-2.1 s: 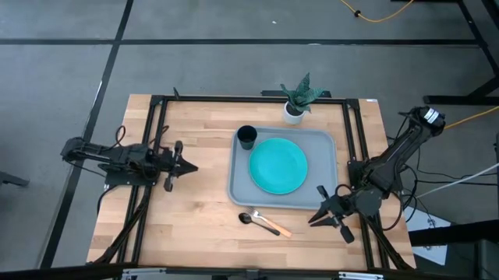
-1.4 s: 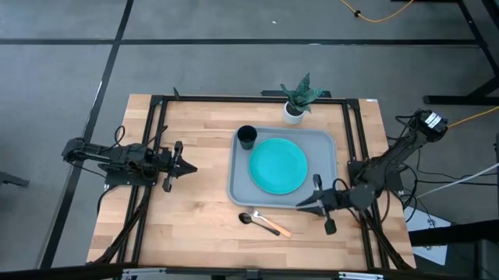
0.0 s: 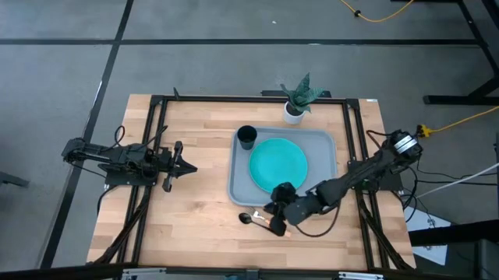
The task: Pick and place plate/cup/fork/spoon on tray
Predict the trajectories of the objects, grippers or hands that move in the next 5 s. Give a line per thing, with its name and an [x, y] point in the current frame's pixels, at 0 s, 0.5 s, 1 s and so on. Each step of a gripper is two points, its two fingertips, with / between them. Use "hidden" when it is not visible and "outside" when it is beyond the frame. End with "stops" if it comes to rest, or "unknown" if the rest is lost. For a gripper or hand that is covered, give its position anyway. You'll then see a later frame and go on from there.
robot's right gripper: [264, 210]/[265, 208] [263, 205]/[264, 203] [266, 210]/[267, 208] [264, 213]/[265, 211] [268, 223]/[269, 221] [271, 217]/[273, 215] [273, 221]/[277, 216] [272, 226]/[275, 221] [269, 226]/[272, 220] [271, 228]/[273, 224] [276, 228]/[277, 226]

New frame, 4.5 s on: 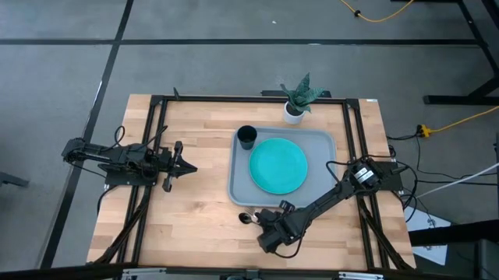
fork with orange handle: [271, 224] [271, 224] [282, 206] [294, 188] [306, 172] [324, 175] stops
robot's right gripper: [271, 228]/[273, 224] [276, 228]/[277, 226] [280, 205]/[282, 203] [288, 192]/[290, 191] [307, 178]/[309, 177] [320, 179]/[323, 179] [324, 180]/[328, 180] [323, 177]/[330, 178] [290, 191]/[295, 189] [275, 208]/[277, 204] [259, 225]/[261, 220]

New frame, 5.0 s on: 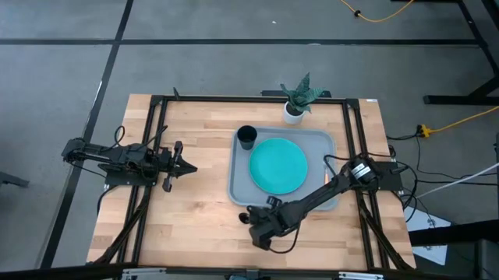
black spoon: [258, 224] [258, 224] [258, 224] [265, 219] [289, 200] [313, 180] [316, 179] [318, 178] hidden hidden hidden
robot's right gripper: [259, 225]/[261, 220] [256, 226]/[258, 222] [256, 226]/[258, 222] [260, 224]/[260, 224] [299, 196]/[299, 196] [313, 180]/[313, 180] [317, 177]/[317, 177] [317, 175]/[318, 175] [314, 176]/[316, 176] stops

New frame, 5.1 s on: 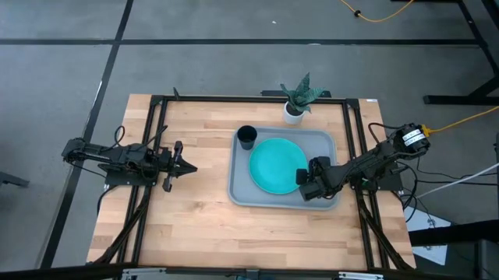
robot's right gripper: [313, 174]/[315, 174] [315, 173]/[317, 173] [313, 169]/[315, 169] [292, 184]/[294, 183] [273, 206]/[273, 204] [293, 196]/[292, 194] [304, 186]/[303, 184] [308, 179]/[307, 177] [311, 175]/[310, 172] stops

